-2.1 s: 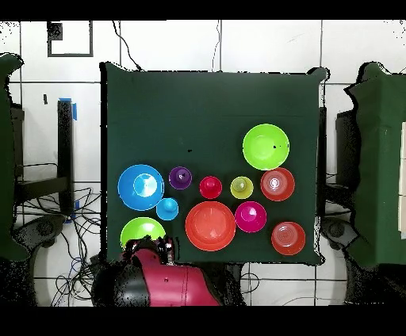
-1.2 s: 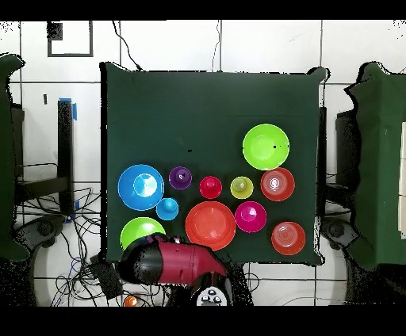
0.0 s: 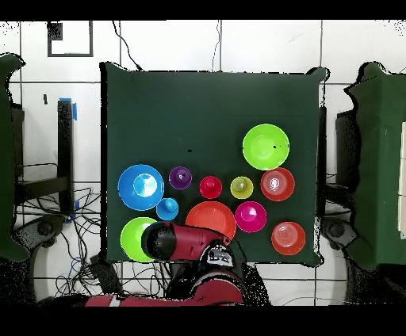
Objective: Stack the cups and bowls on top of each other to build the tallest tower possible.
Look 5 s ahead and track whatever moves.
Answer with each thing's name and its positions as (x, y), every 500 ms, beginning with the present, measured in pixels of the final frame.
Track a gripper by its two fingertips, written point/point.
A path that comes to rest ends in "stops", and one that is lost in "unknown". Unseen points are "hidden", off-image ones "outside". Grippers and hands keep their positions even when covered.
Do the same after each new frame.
large orange-red bowl: (211, 226) (203, 228) (200, 228) (200, 228) (205, 231) (213, 235) stops
gripper: (173, 229)/(184, 229) (169, 229)/(181, 229) (169, 229)/(180, 229) (169, 229)/(180, 229) (171, 225)/(182, 225) (176, 222)/(187, 221) (176, 215)/(187, 216) (178, 209)/(191, 210) (174, 209)/(187, 210) (167, 211)/(179, 212) (166, 214)/(179, 215)

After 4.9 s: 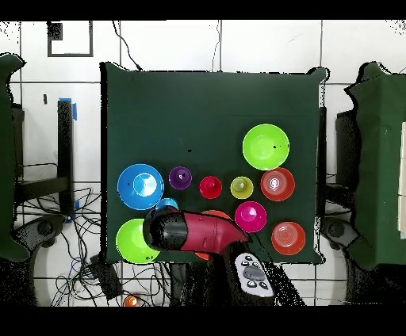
gripper: (166, 213)/(179, 214) (170, 219)/(182, 219) (173, 216)/(186, 216) (178, 202)/(190, 202) (175, 203)/(187, 203) (170, 209)/(181, 209) (169, 221)/(176, 221) (175, 221)/(175, 221) (182, 217)/(182, 217) (183, 221)/(183, 221) (175, 233)/(175, 233)

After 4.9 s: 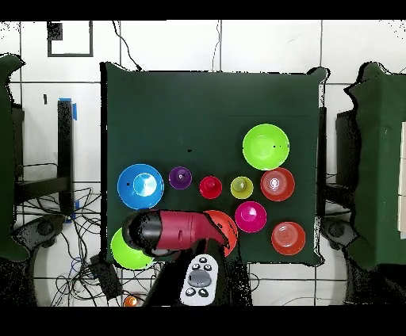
small blue cup: hidden hidden hidden hidden (141, 216) (135, 212) (135, 206) (139, 207) (141, 208) stops
gripper: (177, 232)/(177, 232) (172, 232)/(172, 232) (174, 213)/(174, 213) (174, 210)/(174, 210) (166, 218)/(166, 218) (153, 211)/(153, 211) (153, 204)/(153, 204) (155, 205)/(155, 205) (157, 213)/(157, 213) (156, 211)/(156, 211) (154, 210)/(154, 210)

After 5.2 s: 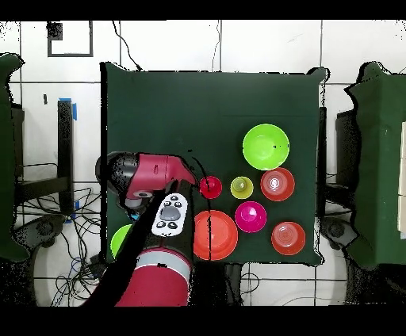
gripper: (152, 210)/(152, 210) (144, 210)/(144, 210) (142, 212)/(142, 212) (142, 209)/(142, 209) (142, 201)/(142, 201) (141, 196)/(141, 196) (135, 193)/(147, 194) (135, 192)/(148, 193) (136, 188)/(148, 189) stops

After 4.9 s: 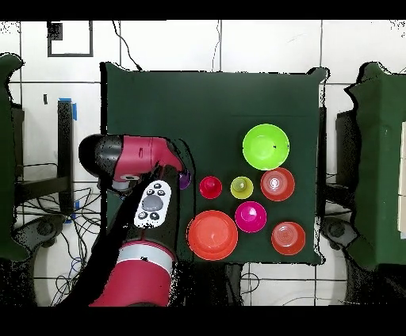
gripper: (138, 188)/(150, 189) (138, 188)/(150, 189) (141, 192)/(153, 193) (160, 200)/(173, 203) (190, 206)/(203, 211) (214, 215)/(227, 220) (226, 225)/(238, 228) (229, 237)/(242, 236) (231, 245)/(243, 242) (227, 255)/(238, 251) (228, 253)/(239, 248)

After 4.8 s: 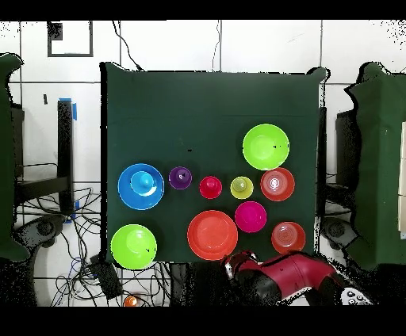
small magenta bowl: (251, 217) (251, 217) (251, 217) (251, 217) (254, 227) (252, 232) (252, 232) (252, 231) (258, 226) (258, 218) (259, 216)
gripper: (227, 255)/(238, 250) (232, 247)/(242, 242) (238, 238)/(248, 233) (242, 234)/(253, 229) (238, 240)/(248, 235) (237, 241)/(247, 237) (237, 241)/(247, 237) (237, 241)/(247, 237) (244, 236)/(254, 232) (247, 226)/(258, 222) (246, 221)/(258, 218)

